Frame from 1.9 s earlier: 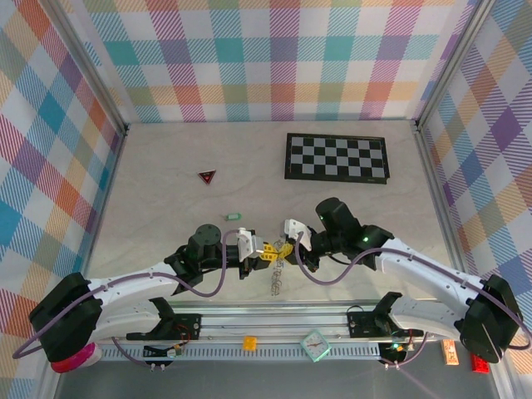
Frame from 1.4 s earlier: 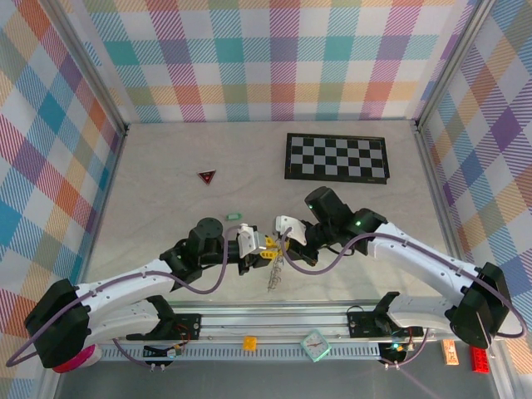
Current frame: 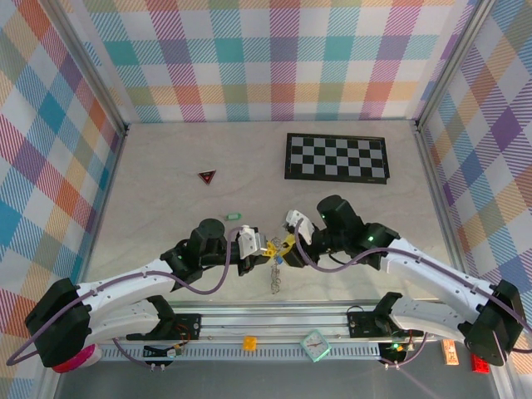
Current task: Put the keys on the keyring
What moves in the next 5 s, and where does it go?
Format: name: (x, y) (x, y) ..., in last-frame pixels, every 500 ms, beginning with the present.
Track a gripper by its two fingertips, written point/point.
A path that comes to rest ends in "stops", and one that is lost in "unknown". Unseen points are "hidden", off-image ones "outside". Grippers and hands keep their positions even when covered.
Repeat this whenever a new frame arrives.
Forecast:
robot's right gripper: (280, 255)/(283, 246) (281, 244)/(286, 242) (278, 247)/(281, 246) (282, 248)/(282, 248) (282, 249)/(282, 249) (282, 248)/(288, 247) (291, 252)/(293, 243) (283, 250)/(284, 244) stops

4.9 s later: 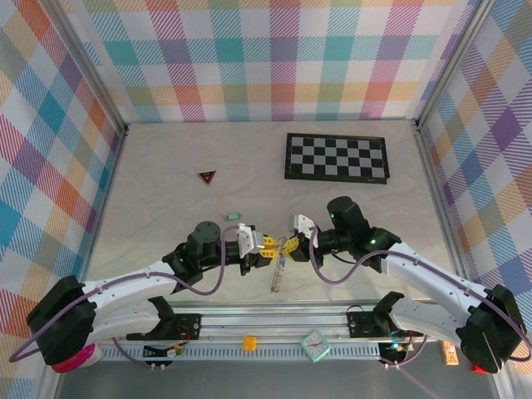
large metal keyring plate with small rings: (278, 264) (278, 266) (277, 266) (278, 265) (279, 264) (278, 263) (282, 263) (284, 263) (285, 263) (284, 258) (261, 261)
robot's left gripper: (278, 246)/(279, 253) (277, 249)/(278, 253) (278, 253)/(278, 253) (279, 253)/(279, 253) (279, 252)/(279, 252) (279, 252)/(279, 252) (278, 251)/(278, 251) (278, 252)/(278, 252) (278, 249)/(278, 251) (269, 235)/(274, 250) (219, 200)/(237, 210)
robot's right gripper: (283, 251)/(283, 251) (282, 252)/(282, 252) (285, 257)/(286, 248) (282, 256)/(283, 248) (286, 258)/(289, 246) (279, 263)/(281, 254) (279, 261)/(279, 260) (282, 254)/(282, 254) (287, 250)/(287, 250) (289, 244)/(289, 244) (264, 249)/(264, 249)

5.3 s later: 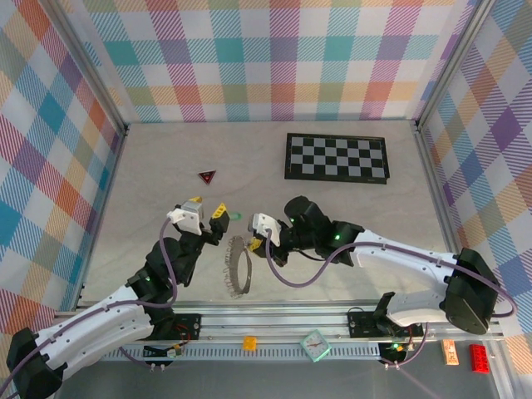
large metal keyring plate with small rings: (238, 267) (261, 268) (279, 270) (283, 270) (283, 270) (283, 270) (283, 270) (283, 270) (283, 270) (279, 268) (269, 266)
key with blue tag: hidden hidden hidden hidden (323, 264) (323, 264) (323, 264) (323, 264) (323, 264) (318, 263) (299, 256)
robot's left gripper: (202, 199)/(223, 204) (193, 200)/(215, 202) (194, 200)/(216, 203) (193, 201)/(215, 203) (196, 202)/(218, 204) (209, 206)/(231, 211) (213, 210)/(234, 214) (213, 210)/(234, 214) (211, 209)/(232, 213) (206, 208)/(228, 211) (205, 207)/(227, 211)
robot's right gripper: (250, 246)/(250, 246) (291, 251)/(291, 251) (313, 258)/(313, 258) (325, 268)/(325, 258) (301, 241)/(308, 232) (305, 244)/(318, 243) (310, 254)/(317, 256) (309, 252)/(315, 253) (311, 253)/(312, 253) (303, 247)/(303, 247) (285, 239)/(285, 239)

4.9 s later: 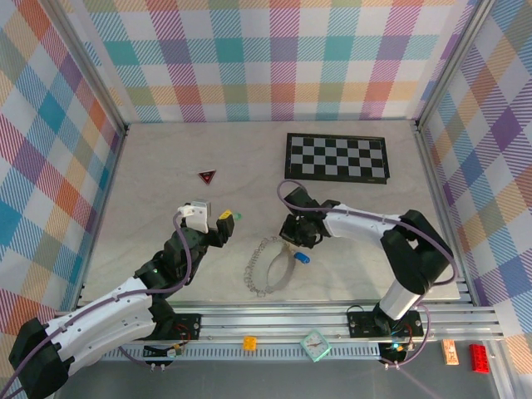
robot's right gripper: (287, 239)/(287, 239) (280, 231)/(291, 235) (282, 234)/(292, 229) (281, 243)/(289, 238) (285, 246)/(294, 241) (288, 249)/(297, 243) (289, 243)/(293, 232) (293, 250)/(292, 242) (282, 248)/(284, 239) (268, 235)/(276, 232) (271, 239)/(278, 237)

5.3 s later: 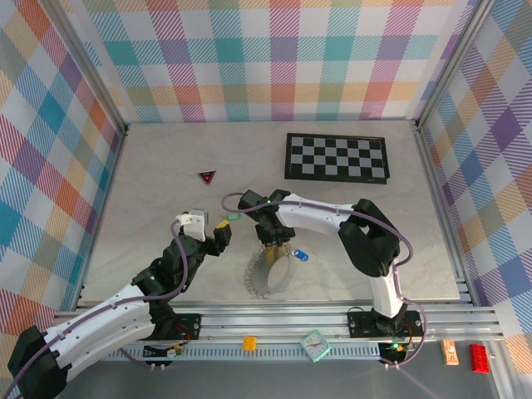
large metal keyring plate with small rings: (270, 268) (270, 268) (272, 262) (274, 253) (277, 243) (276, 243) (275, 243) (274, 244) (274, 248) stops
robot's left gripper: (204, 218)/(225, 221) (204, 218)/(225, 221) (203, 217)/(224, 220) (203, 211)/(225, 216) (224, 202)/(238, 210) (248, 210)/(253, 218) (261, 224)/(263, 231) (265, 231)/(266, 238) (267, 236)/(267, 241) stops
robot's right gripper: (273, 241)/(279, 239) (277, 243)/(281, 242) (279, 242)/(279, 242) (277, 230)/(277, 230) (277, 219)/(277, 219) (274, 223)/(274, 223) (275, 225)/(275, 225) (277, 232)/(277, 232) (274, 238)/(274, 238) (271, 238)/(271, 238) (279, 236)/(281, 223)

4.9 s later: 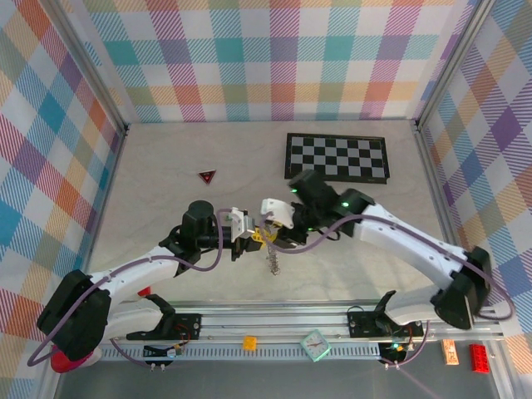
large metal keyring plate with small rings: (271, 249) (270, 249) (272, 250) (272, 252) (272, 253) (271, 254) (271, 255) (271, 257) (268, 253) (266, 232) (269, 219)
robot's left gripper: (270, 238)/(270, 238) (270, 237)/(270, 237) (272, 237)/(272, 237) (271, 232)/(272, 242) (268, 232)/(269, 242) (272, 242)/(272, 242) (271, 248)/(271, 248) (271, 246)/(271, 246) (269, 243)/(269, 243) (263, 218)/(263, 218) (263, 207)/(263, 207)
robot's right gripper: (273, 239)/(274, 227) (280, 246)/(282, 236) (273, 240)/(274, 234) (274, 239)/(274, 239) (277, 237)/(277, 237) (272, 241)/(272, 241) (285, 244)/(286, 233) (274, 252)/(274, 245) (280, 252)/(281, 243) (281, 247)/(285, 240) (270, 232)/(276, 232)

